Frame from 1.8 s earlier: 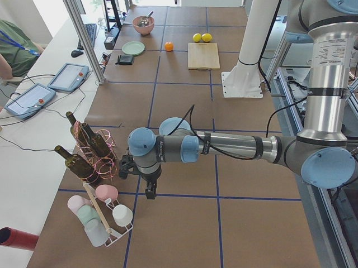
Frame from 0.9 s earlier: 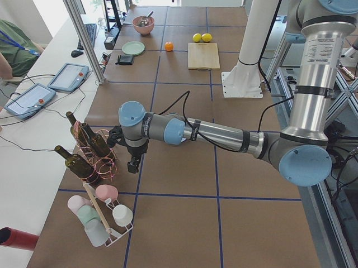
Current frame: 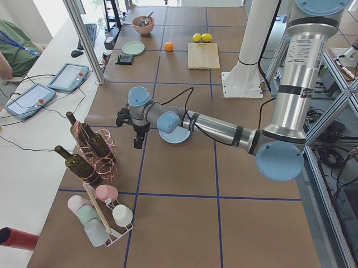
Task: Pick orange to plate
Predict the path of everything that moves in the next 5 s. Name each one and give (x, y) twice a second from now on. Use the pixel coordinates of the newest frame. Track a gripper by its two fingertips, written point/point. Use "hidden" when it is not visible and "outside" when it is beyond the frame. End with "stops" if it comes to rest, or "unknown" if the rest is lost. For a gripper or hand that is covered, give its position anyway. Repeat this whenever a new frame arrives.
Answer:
light blue plate: (175, 130) (175, 130) (175, 130) (175, 130) (175, 130) (175, 130) (175, 130) (171, 126) (165, 117) (161, 104) (160, 84)
left gripper: (138, 149)/(139, 146) (154, 149)/(155, 146) (167, 150)/(167, 146) (169, 150)/(170, 146) (172, 150)/(172, 146) (172, 148)/(173, 145) (173, 146)/(173, 144) (170, 140)/(170, 138) (163, 131)/(164, 129) (161, 116)/(162, 113) (164, 94)/(164, 91)

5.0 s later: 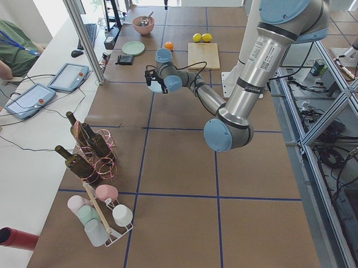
light blue plate: (160, 83) (165, 83) (170, 82) (175, 82) stops
orange: (169, 46) (169, 46) (169, 46) (169, 46) (169, 46) (169, 46) (169, 46) (169, 46) (168, 49) (167, 53) (171, 64)
left gripper: (164, 93)/(164, 91) (167, 93)/(167, 90) (170, 92)/(170, 90) (172, 92)/(172, 89) (169, 95)/(170, 92) (167, 98)/(168, 95) (165, 100)/(167, 97) (165, 100)/(167, 98) (159, 106)/(161, 104) (150, 116)/(152, 114) (146, 121)/(147, 118)
right gripper: (166, 10)/(166, 8) (167, 15)/(167, 13) (167, 20)/(167, 18) (168, 26)/(168, 23) (168, 33)/(168, 30) (169, 41)/(169, 37) (169, 46)/(169, 43) (169, 47)/(169, 44) (169, 50)/(169, 47) (168, 54)/(168, 51) (173, 66)/(173, 62)

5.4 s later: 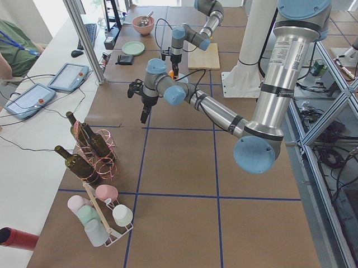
left gripper: (143, 123)/(144, 121) (142, 138)/(143, 134) (145, 153)/(147, 150) (150, 168)/(152, 165) (155, 184)/(157, 181) (156, 191)/(157, 188) (157, 197)/(158, 193) stops
right gripper: (176, 76)/(175, 73) (175, 81)/(175, 77) (171, 63)/(171, 60) (167, 41)/(166, 38) (162, 19)/(162, 16) outside outside outside outside outside outside

